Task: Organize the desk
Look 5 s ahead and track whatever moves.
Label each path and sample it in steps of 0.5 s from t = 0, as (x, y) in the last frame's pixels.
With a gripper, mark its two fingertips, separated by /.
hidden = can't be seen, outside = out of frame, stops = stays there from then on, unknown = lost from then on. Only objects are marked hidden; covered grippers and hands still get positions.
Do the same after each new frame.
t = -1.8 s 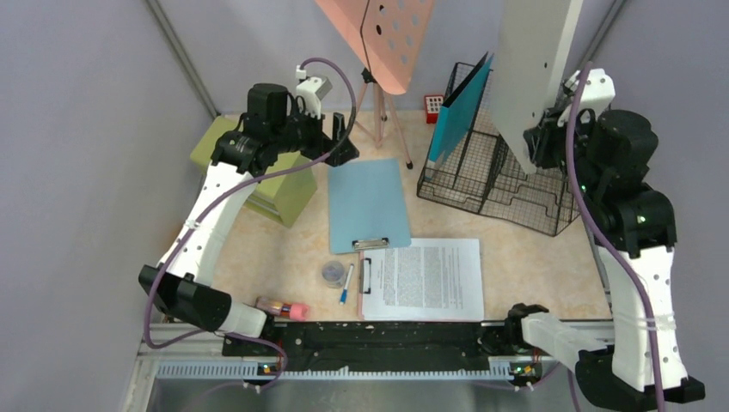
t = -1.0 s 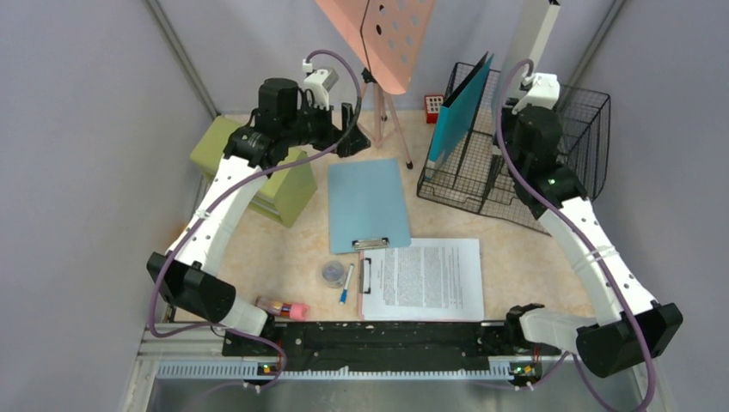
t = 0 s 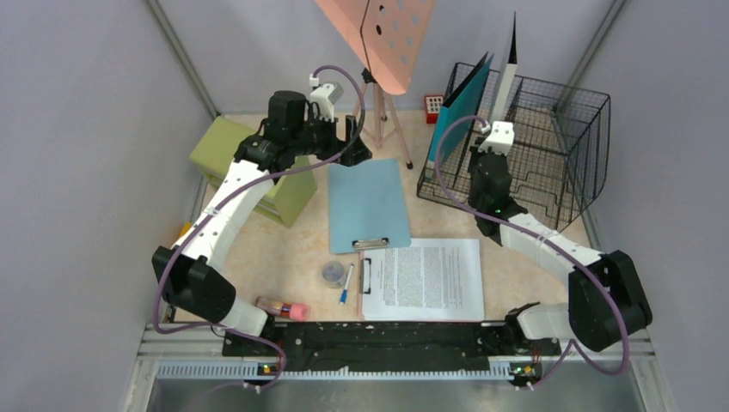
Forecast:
robot's left gripper: (346, 147)/(371, 154) (346, 148)/(371, 155) (347, 152)/(371, 158) (348, 153)/(372, 160) (349, 158)/(373, 164) (349, 165)/(373, 171) (351, 165)/(375, 173) stops

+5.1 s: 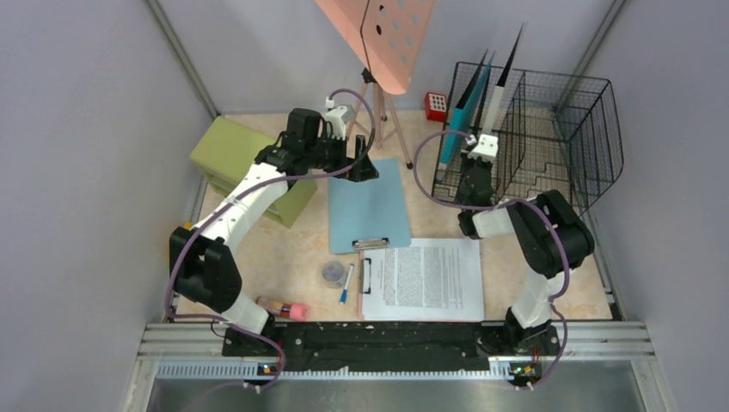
grey folder: (498, 99) (501, 100) (503, 100) (498, 107) (494, 118) (493, 118) (493, 118) (493, 118) (491, 116) stops
robot's right gripper: (480, 144)/(486, 146) (483, 143)/(488, 145) (483, 144)/(489, 145) (480, 147)/(489, 149) (475, 138)/(497, 141) (482, 129)/(512, 132) (518, 131)/(545, 134) (521, 146)/(534, 148) (520, 146)/(521, 147) (513, 148)/(514, 148) (511, 148)/(512, 148)

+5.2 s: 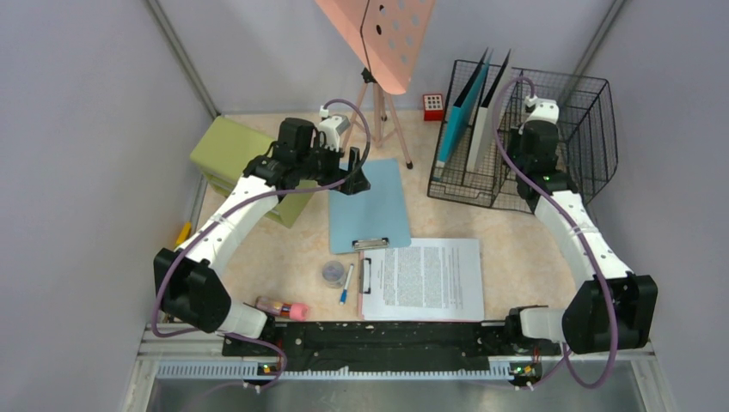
robot's left gripper: (346, 177)/(370, 186) (345, 179)/(368, 189) (339, 187)/(363, 199) (336, 207)/(357, 230) (326, 216)/(349, 236) (320, 221)/(345, 236) (320, 225)/(346, 233) (323, 229)/(349, 232) (328, 235)/(353, 236) stops
robot's right gripper: (510, 148)/(511, 148) (509, 148)/(509, 149) (510, 147)/(511, 147) (478, 150)/(511, 147) (473, 148)/(508, 137) (437, 167)/(464, 148) (405, 216)/(426, 205) (398, 228)/(419, 223) (386, 223)/(405, 220) (384, 213)/(399, 215) (385, 202)/(390, 203)

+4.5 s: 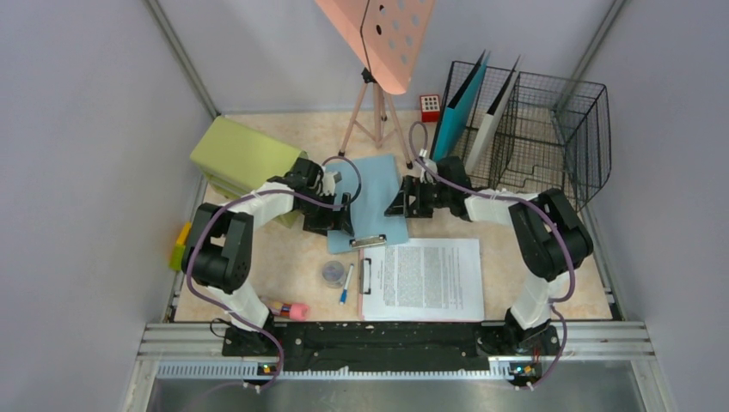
light blue clipboard: (364, 204) (363, 200) (361, 197) (358, 192) (371, 179) (375, 171) stops
robot's left gripper: (330, 235)/(354, 235) (333, 236)/(356, 236) (334, 237)/(357, 237) (333, 234)/(356, 237) (319, 194)/(342, 209) (311, 178)/(327, 209) (309, 155)/(321, 188) (320, 152)/(322, 185) (340, 158)/(339, 186) (352, 161)/(352, 176) (360, 174)/(360, 182)
robot's right gripper: (384, 214)/(400, 215) (385, 202)/(390, 203) (382, 207)/(386, 208) (383, 207)/(383, 207) (396, 188)/(397, 188) (400, 175)/(400, 175) (405, 171)/(405, 171) (407, 172)/(407, 172) (408, 176)/(408, 176) stops

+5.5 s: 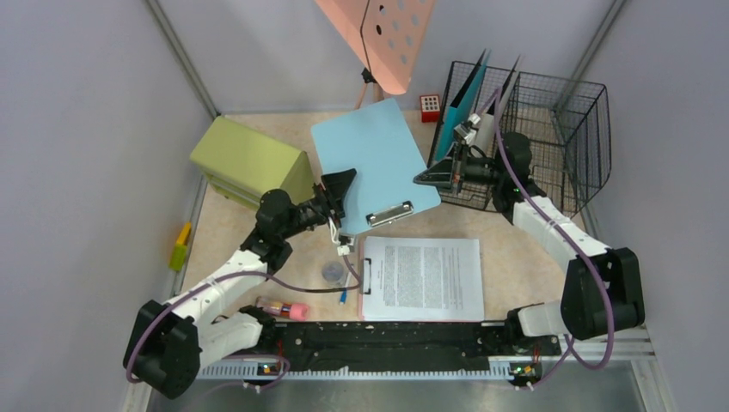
light blue clipboard: (375, 166) (386, 155) (386, 157) (383, 159) (380, 162) (372, 170) (365, 176) (375, 183) (387, 191) (402, 194) (422, 197)
robot's left gripper: (355, 171)/(356, 179) (353, 177)/(354, 190) (359, 168)/(359, 179) (362, 171)/(362, 171) (358, 175)/(358, 175) (349, 180)/(349, 180) (333, 182)/(333, 182) (328, 193)/(328, 193) (360, 196)/(360, 196) (379, 203)/(379, 203) (397, 208)/(397, 208)
robot's right gripper: (415, 178)/(415, 178) (423, 168)/(423, 168) (423, 170)/(423, 171) (423, 172)/(423, 172) (424, 162)/(424, 176) (427, 147)/(438, 149) (452, 131)/(470, 129) (490, 124)/(512, 126) (484, 144)/(501, 140) (477, 159)/(484, 162) (475, 173)/(477, 178)

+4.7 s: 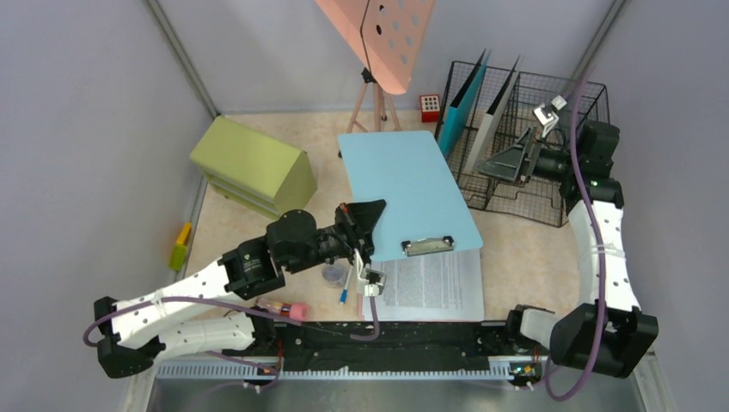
light blue clipboard: (408, 195) (429, 198) (442, 230) (450, 237) (457, 238) (455, 225) (460, 216) (466, 217) (471, 213) (483, 201) (490, 192)
robot's left gripper: (385, 204)/(385, 204) (401, 210)/(401, 210) (411, 240)/(411, 240) (435, 260)/(435, 260) (438, 257)/(438, 257) (429, 235)/(429, 235) (434, 231)/(434, 231) (440, 231)/(440, 231) (439, 227)/(436, 232) (432, 213)/(425, 230) (407, 183)/(409, 219)
robot's right gripper: (476, 165)/(480, 169) (474, 181)/(475, 185) (497, 170)/(509, 176) (528, 145)/(543, 152) (519, 164)/(534, 172) (513, 175)/(523, 183) (496, 195)/(501, 200) (488, 202)/(489, 203) (495, 200)/(495, 201) (508, 186)/(508, 186) (516, 182)/(516, 182)

